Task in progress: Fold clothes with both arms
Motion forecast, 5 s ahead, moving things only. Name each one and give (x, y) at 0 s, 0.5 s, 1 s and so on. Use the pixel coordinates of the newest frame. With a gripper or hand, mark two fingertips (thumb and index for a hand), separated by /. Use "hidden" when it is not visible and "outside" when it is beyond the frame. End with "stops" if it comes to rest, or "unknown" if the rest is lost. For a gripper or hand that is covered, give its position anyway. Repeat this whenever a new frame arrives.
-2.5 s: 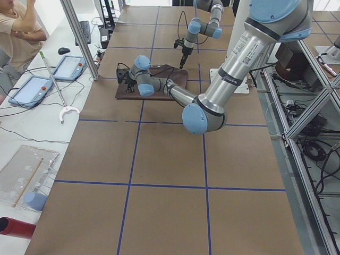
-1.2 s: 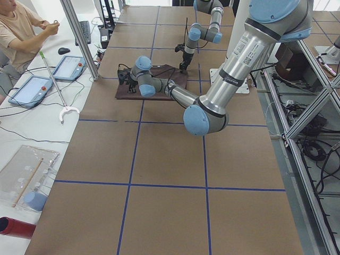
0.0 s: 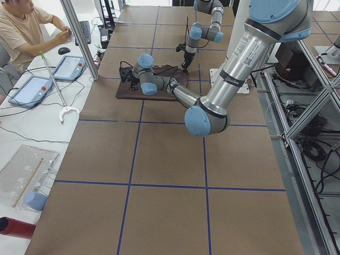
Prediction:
dark brown T-shirt: (152, 82) (154, 82) (156, 81) (156, 81) (156, 81) (156, 81) (160, 79) (160, 79) (157, 79) (154, 80) (152, 81)
robot's left gripper: (131, 88)/(130, 80) (155, 87)/(152, 80) (180, 96)/(176, 89) (188, 98)/(185, 91) (190, 99)/(187, 93) (189, 95)/(189, 95) (193, 81)/(193, 80) (178, 72)/(178, 72) (158, 77)/(158, 77) (133, 89)/(132, 87) (125, 93)/(125, 82)
robot's right gripper: (185, 72)/(185, 72) (187, 68)/(187, 68) (187, 67)/(187, 67) (187, 68)/(187, 67) (187, 67)/(187, 67) (187, 67)/(187, 67) (190, 59)/(190, 59) (176, 53)/(176, 53) (158, 56)/(159, 56) (138, 64)/(140, 63) (125, 56)/(133, 53)

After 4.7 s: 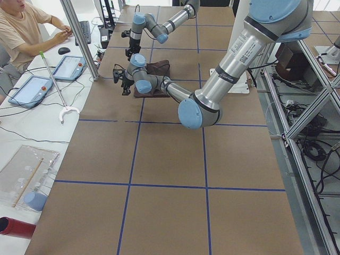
robot's left gripper: (123, 94)/(123, 88) (129, 90)/(129, 78) (154, 83)/(153, 74) (164, 86)/(164, 85) (161, 89)/(161, 89) (144, 88)/(144, 88) (122, 87)/(122, 87) (134, 82)/(134, 82) (152, 81)/(152, 81) (156, 85)/(156, 85) (151, 86)/(151, 86)
robot's right gripper: (130, 61)/(135, 60) (126, 54)/(134, 52) (129, 52)/(137, 50) (129, 52)/(137, 50) (130, 52)/(138, 50) (132, 51)/(140, 48) (134, 49)/(141, 48) stops

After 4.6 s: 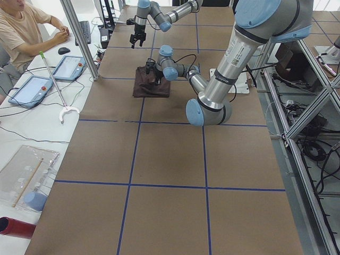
robot's left gripper: (155, 86)/(155, 86) (150, 86)/(150, 86) (128, 85)/(128, 85) (116, 88)/(116, 88) (111, 87)/(111, 87) stops
robot's right gripper: (134, 49)/(141, 47) (134, 48)/(141, 46) (134, 48)/(142, 46) (137, 51)/(144, 49) (155, 69)/(158, 68) (162, 80)/(162, 80) (156, 82)/(156, 82) (152, 82)/(152, 82) (139, 79)/(139, 79) (126, 71)/(126, 71) (146, 77)/(146, 77)

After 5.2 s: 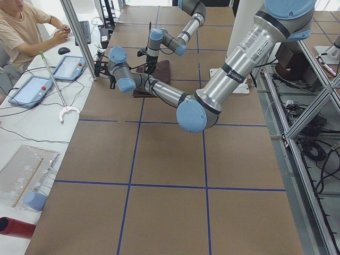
dark brown T-shirt: (152, 81) (148, 80) (145, 78) stops
robot's left gripper: (112, 85)/(112, 85) (113, 84)/(113, 83) (113, 84)/(113, 84) (114, 86)/(114, 86) (116, 98)/(116, 98) (105, 125)/(105, 125) (105, 157)/(111, 148) (133, 184)/(138, 166) (137, 186)/(143, 167) (133, 181)/(140, 163) (136, 183)/(142, 165)
robot's right gripper: (149, 80)/(149, 80) (144, 83)/(144, 83) (130, 74)/(130, 74) (123, 62)/(123, 62) (128, 42)/(128, 42) (134, 16)/(134, 16) (144, 7)/(144, 5) (157, 7)/(156, 3) (162, 10)/(161, 5) (163, 12)/(162, 8) (163, 13)/(162, 9)

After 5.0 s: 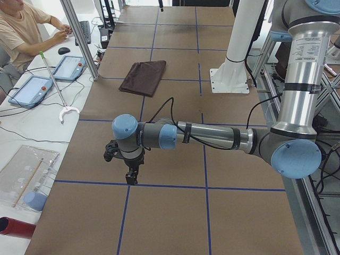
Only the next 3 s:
hand on the left: (63, 31)/(67, 33) (62, 28)/(66, 30) (61, 27)/(64, 29) (61, 28)/(64, 29) (58, 26)/(62, 27) (51, 18)/(54, 17) (43, 10)/(47, 8)
hand on the right: (65, 28)/(69, 32) (62, 27)/(66, 31) (60, 26)/(64, 31) (60, 27)/(63, 32) (60, 29)/(64, 34) (59, 31)/(63, 35) (59, 33)/(62, 36)
robot's left gripper: (135, 182)/(141, 164) (141, 186)/(146, 168) (140, 185)/(146, 167) (139, 183)/(144, 164) (134, 168)/(141, 151) (133, 163)/(140, 146) (133, 163)/(141, 147)

